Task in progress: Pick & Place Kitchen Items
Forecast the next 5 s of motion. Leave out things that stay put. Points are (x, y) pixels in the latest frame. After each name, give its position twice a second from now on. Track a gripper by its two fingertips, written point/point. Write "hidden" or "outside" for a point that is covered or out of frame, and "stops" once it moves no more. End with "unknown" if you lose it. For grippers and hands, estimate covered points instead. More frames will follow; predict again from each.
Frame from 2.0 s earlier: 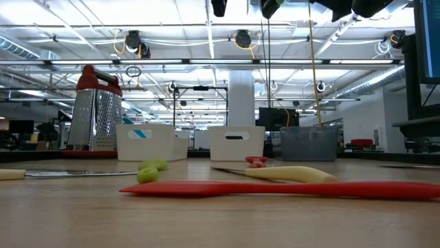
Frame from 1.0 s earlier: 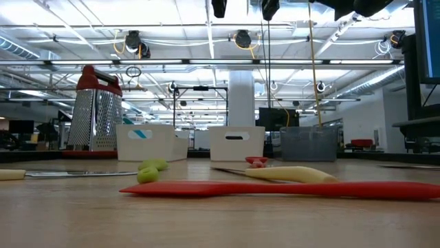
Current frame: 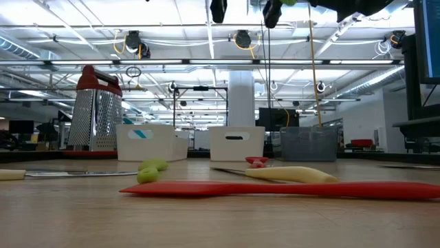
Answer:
green silicone spoon: (287, 1) (260, 11) (199, 37) (170, 60) (158, 95) (156, 101) (153, 108) (154, 109) (154, 112) (153, 118) (150, 117)
robot's left gripper: outside outside (203, 42)/(203, 42) (172, 66)/(172, 66) (159, 99)/(159, 99) (149, 113)/(149, 112) (153, 111)/(154, 111) (156, 113)/(159, 112) (155, 113)/(157, 112) (151, 123)/(154, 122) (154, 126)/(156, 125)
robot's right gripper: outside outside/(263, 2) outside outside outside outside outside outside stops

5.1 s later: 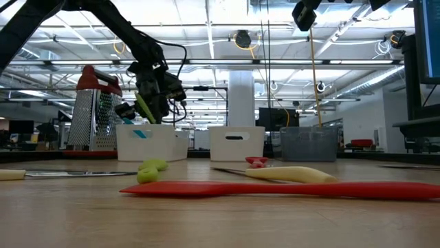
green silicone spoon: (149, 116) (146, 124) (144, 127) stops
robot's left gripper: (153, 126)/(156, 125) (148, 127)/(162, 122) (147, 102)/(159, 96) (146, 70)/(155, 64) (175, 45)/(183, 36) (184, 17)/(191, 6) (168, 19)/(174, 8) (138, 33)/(141, 20) (112, 47)/(111, 34) (90, 45)/(84, 31) (81, 41)/(73, 26)
robot's right gripper: outside outside outside outside outside outside outside outside outside outside/(264, 10) (357, 37)/(344, 51)

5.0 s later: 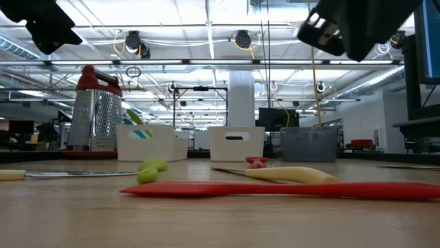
red silicone spatula: (282, 189) (282, 189) (282, 189) (282, 189) (283, 187) (287, 182) (284, 189) (286, 188) (298, 191) (310, 193) (317, 186)
robot's left gripper: (81, 41)/(73, 26) (63, 36)/(48, 18) (72, 35)/(58, 20) (75, 41)/(65, 28) (73, 31)/(62, 17) (72, 31)/(60, 17) (64, 31)/(50, 14) (64, 31)/(50, 15) (64, 30)/(51, 14) (65, 28)/(52, 11) (70, 12)/outside
robot's right gripper: (357, 37)/(344, 51) (371, 40)/(358, 55) (356, 45)/(343, 61) (368, 31)/(337, 72) (405, 79)/(361, 113) (388, 180)/(349, 185) outside/(382, 239) outside outside outside outside

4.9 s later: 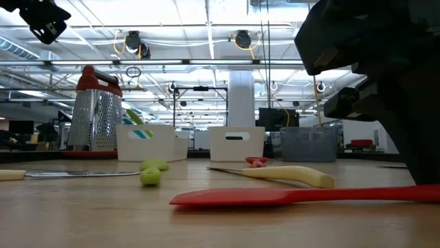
red silicone spatula: (320, 195) (306, 152) (246, 171) (186, 189) (162, 196) (162, 196) (162, 196) (168, 201) (168, 200) (196, 165) (201, 177)
cream-handled knife: (277, 174) (277, 174) (276, 174) (275, 174) (275, 174) (275, 174) (275, 174) (275, 174) (275, 174) (269, 172) (265, 171)
robot's left gripper: (69, 16)/outside (71, 10)/outside outside (87, 4)/outside (87, 7)/outside (88, 10)/outside (91, 22)/(81, 4) (92, 29)/(82, 13) (92, 29)/(82, 13) (93, 26)/(83, 9) (96, 17)/outside
robot's right gripper: outside (428, 143)/(418, 146) (295, 17)/(295, 17) (239, 35)/(239, 36) outside/(239, 20) (277, 73)/(238, 104) (290, 181)/(246, 180) (282, 221)/(270, 215) (273, 201)/(270, 200) (255, 131)/(254, 131) (245, 108)/(245, 108)

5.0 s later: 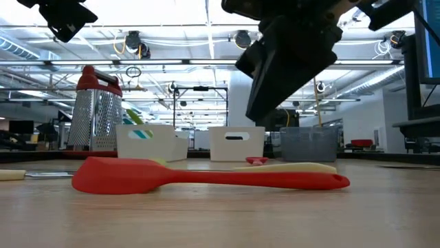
red silicone spatula: (201, 177) (201, 177) (201, 177) (201, 176) (197, 171) (243, 101) (210, 6) (207, 3) (205, 1) stops
robot's left gripper: (96, 17)/outside (96, 16)/outside (98, 12)/outside (98, 12)/outside (98, 12)/outside (99, 9)/outside outside outside outside outside outside
robot's right gripper: (245, 108)/(245, 108) (209, 97)/(200, 109) (191, 152)/(184, 157) (191, 219)/(191, 214) (206, 211)/(206, 210) (213, 92)/(212, 93) outside outside outside outside outside

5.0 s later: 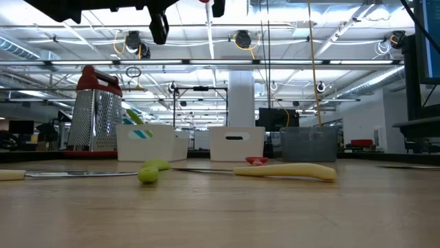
red silicone spatula: (204, 0) (183, 6) (152, 24) (146, 41) (159, 50) (171, 57) (178, 66) (178, 66) (186, 59) (187, 74) (186, 87)
robot's left gripper: outside outside (159, 27)/(159, 26) (147, 58)/(147, 57) (168, 43)/(168, 43) (200, 45)/(200, 45) (187, 57)/(188, 57) (188, 65)/(189, 65) (201, 38)/(202, 38) (199, 76)/(199, 76) (193, 75)/(194, 75)
robot's right gripper: outside outside outside/(195, 3) outside/(222, 2) (236, 6)/(236, 20) (258, 17)/(251, 25) (286, 7)/(278, 17) (293, 6)/(285, 16) (290, 1)/(283, 12) stops

